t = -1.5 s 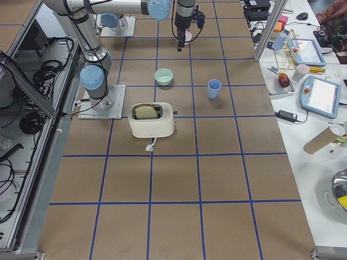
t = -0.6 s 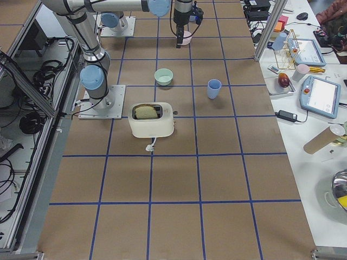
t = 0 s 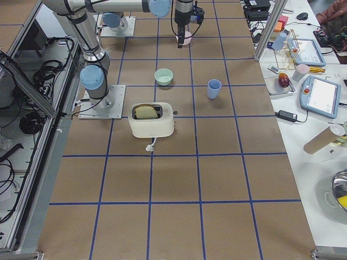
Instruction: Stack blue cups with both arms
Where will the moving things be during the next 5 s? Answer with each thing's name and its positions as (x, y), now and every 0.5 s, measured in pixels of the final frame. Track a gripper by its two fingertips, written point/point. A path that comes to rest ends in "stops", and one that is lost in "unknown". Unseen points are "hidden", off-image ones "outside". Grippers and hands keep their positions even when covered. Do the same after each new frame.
blue cup: (192, 16) (192, 16) (192, 16) hidden hidden hidden hidden hidden (171, 36) hidden hidden
right gripper: (179, 48)/(181, 45) (180, 49)/(181, 46) (181, 50)/(182, 46) (184, 53)/(185, 50) (190, 60)/(191, 57) (196, 67)/(196, 63) (203, 77)/(204, 73) (211, 86)/(211, 82) (217, 94)/(216, 90) (215, 98)/(215, 92) (213, 97)/(213, 93)
left gripper: outside outside outside outside outside outside outside outside (173, 41)/(172, 38) (164, 48)/(164, 45) (161, 51)/(161, 48)

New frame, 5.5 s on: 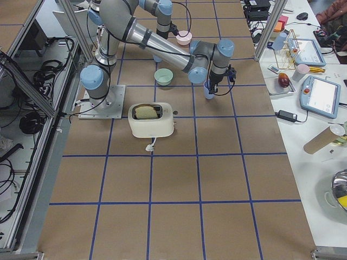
blue cup: (209, 89) (201, 74) (193, 60) (183, 50) (172, 41) (164, 38) (162, 39) (160, 40) (159, 41) (156, 46) (155, 48)
right gripper: (211, 94)/(211, 91) (203, 79)/(203, 76) (196, 64)/(196, 61) (184, 54)/(185, 52) (173, 44)/(173, 42) (165, 41)/(166, 39) (163, 42)/(164, 40) (162, 43)/(162, 41) (161, 44)/(161, 42) (163, 45)/(164, 42) (169, 47)/(170, 43)

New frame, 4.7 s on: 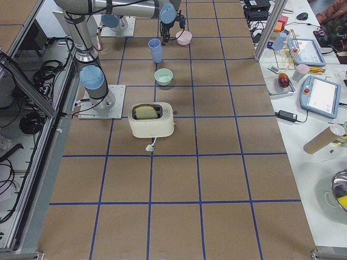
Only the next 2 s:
right gripper: (164, 45)/(165, 42) (174, 47)/(174, 44) (183, 49)/(184, 45) (190, 50)/(191, 46) (188, 48)/(189, 44)

